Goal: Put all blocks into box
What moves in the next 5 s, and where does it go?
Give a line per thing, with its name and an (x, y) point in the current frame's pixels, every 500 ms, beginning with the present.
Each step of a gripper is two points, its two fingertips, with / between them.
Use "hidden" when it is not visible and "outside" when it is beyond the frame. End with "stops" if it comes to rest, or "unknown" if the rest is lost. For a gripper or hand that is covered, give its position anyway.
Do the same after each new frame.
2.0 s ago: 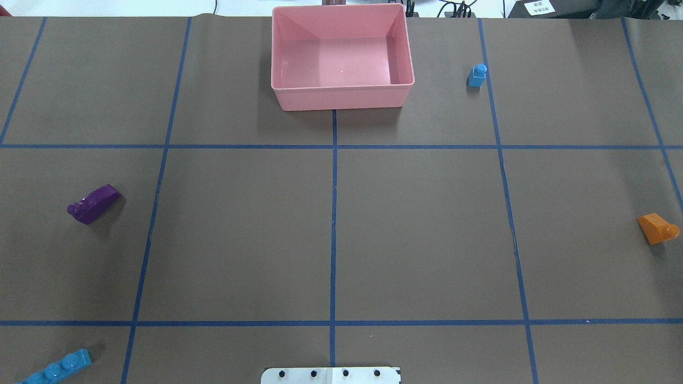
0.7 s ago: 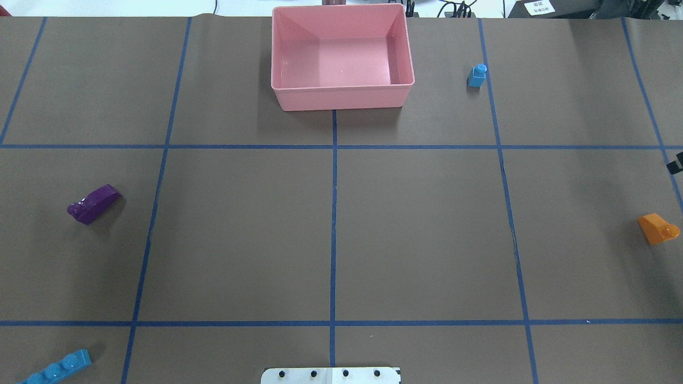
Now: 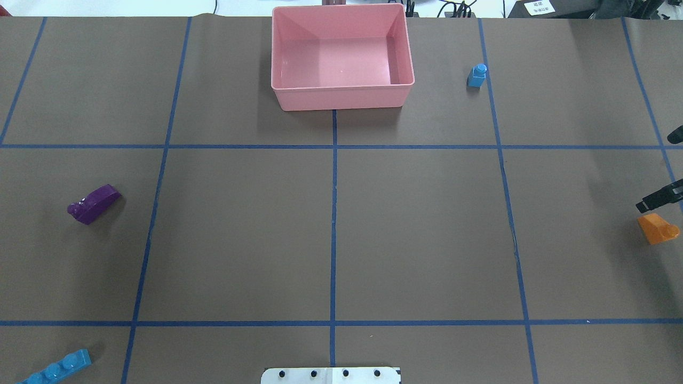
orange block: (657, 228) (657, 228) (662, 218) (670, 202) (675, 176) (651, 114) (591, 76) (526, 63) (461, 51) (423, 42) (408, 36)
robot's left gripper: outside outside outside outside outside (2, 149)/(38, 165) (57, 183)/(89, 199) (76, 190)/(106, 206) (80, 196)/(107, 211) (86, 202)/(104, 212) (88, 206)/(100, 212)
robot's right gripper: (635, 217)/(665, 204) (646, 238)/(676, 226) (646, 237)/(666, 231) (654, 229)/(665, 226) (674, 187)/outside (637, 105)/(653, 106) (552, 70)/(568, 73) (480, 48)/(496, 51) (433, 47)/(449, 49) (412, 45)/(427, 46) (398, 38)/(413, 39)

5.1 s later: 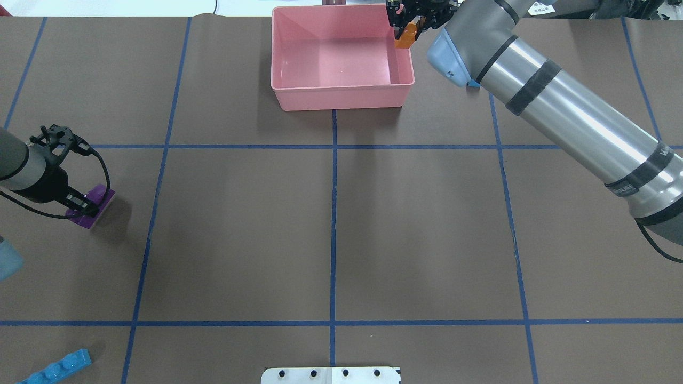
orange block: (407, 35) (385, 41) (370, 56) stops
purple block: (92, 207) (81, 191) (84, 159) (144, 98) (218, 48) (263, 34) (299, 26) (310, 47) (314, 72) stops
small blue block: (477, 76) hidden hidden (477, 76) (477, 76) (477, 76) (477, 76) (479, 76) (476, 60) (462, 14) (398, 19)
robot's left gripper: (86, 207)/(98, 213) (72, 201)/(85, 207) (81, 158)/(95, 162) (169, 77)/(185, 76) (240, 30)/(255, 26) (278, 18)/(292, 14) (295, 24)/(309, 20) (302, 31)/(316, 27) (296, 38)/(326, 31) (272, 30)/(311, 18) (179, 60)/(223, 58)
robot's right gripper: (396, 38)/(410, 38) (371, 34)/(385, 33) (362, 21)/(395, 23) (425, 16)/(466, 10) (486, 41)/(521, 29) (485, 60)/(518, 49) (461, 75)/(495, 68) (466, 84)/(491, 78) (475, 70)/(487, 68) (452, 22)/(466, 21) (387, 25)/(402, 26)

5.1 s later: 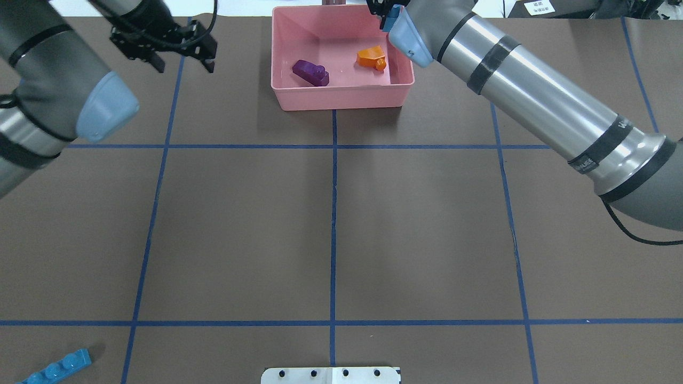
small blue block: (391, 19) (369, 31) (367, 31) (366, 34) (363, 50) (358, 66) (354, 78) stops
long blue block: (57, 369) (57, 369) (57, 369) (57, 369) (57, 369) (57, 369) (57, 369) (58, 369) (64, 368) (65, 370) (57, 349)
robot's left gripper: (165, 70)/(209, 69) (48, 169)/(95, 183) (14, 269)/(55, 291) (14, 340)/(53, 365) (38, 352)/(74, 377) (44, 353)/(79, 378) (42, 358)/(76, 383) (41, 360)/(73, 383) (53, 370)/(69, 382) (55, 374)/(69, 383) (46, 354)/(61, 361)
robot's right gripper: (383, 27)/(398, 29) (358, 38)/(373, 40) (359, 37)/(373, 38) (358, 40)/(371, 41) (356, 41)/(371, 43) (347, 30)/(382, 35) (349, 8)/(388, 15) outside outside outside (603, 57)/(655, 41)

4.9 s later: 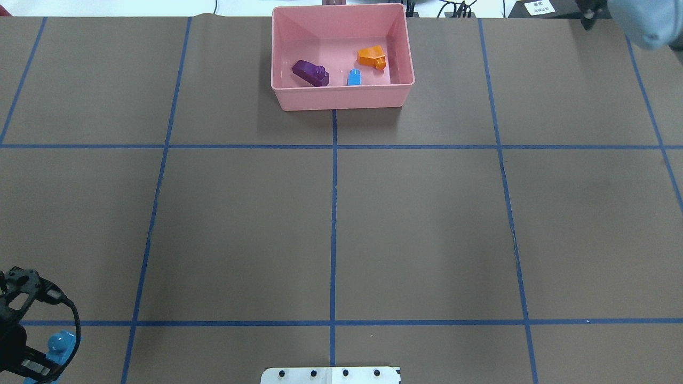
small blue block: (354, 78) (354, 78) (354, 78) (354, 78) (354, 78) (354, 78) (354, 78) (354, 78) (365, 79) (377, 80) (381, 80)
long blue block: (50, 364) (88, 275) (162, 184) (239, 93) (305, 19) (320, 22) (329, 23) (332, 22) (339, 40) (348, 59) (350, 65)
robot's left gripper: (45, 363)/(60, 371) (81, 274)/(98, 279) (157, 128)/(176, 130) (247, 28)/(265, 26) (298, 5)/(313, 2) (316, 12)/(331, 8) (325, 16)/(340, 13) (322, 13)/(339, 9) (314, 17)/(353, 8) (316, 19)/(355, 9) (308, 35)/(347, 26)
robot's right gripper: (589, 34)/(643, 18) (652, 144)/outside outside outside outside outside outside outside outside outside outside

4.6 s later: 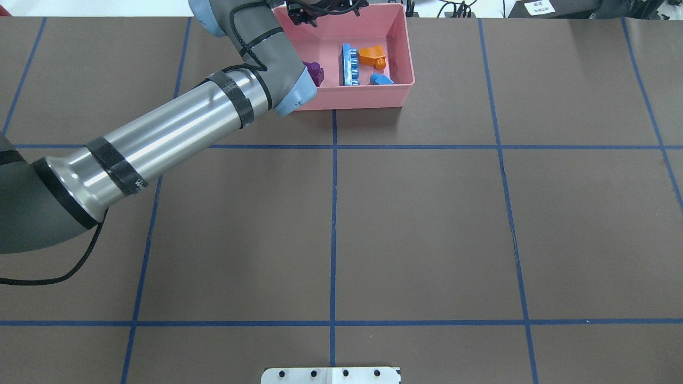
orange block: (371, 58) (371, 58) (371, 58) (371, 58) (371, 58) (371, 58) (377, 47) stops
green block: hidden hidden hidden hidden (473, 30) (403, 28) (376, 61) (371, 73) stops
robot's left gripper: (316, 23)/(355, 12) (301, 37)/(341, 29) (226, 52)/(271, 54) (110, 98)/(156, 106) (5, 106)/(48, 127) outside outside outside outside outside outside
robot's right gripper: outside outside outside (606, 31)/(622, 30) (460, 17)/(474, 17) (393, 20)/(406, 20) (368, 16)/(393, 18) outside (558, 32)/(603, 20) (676, 122)/outside outside

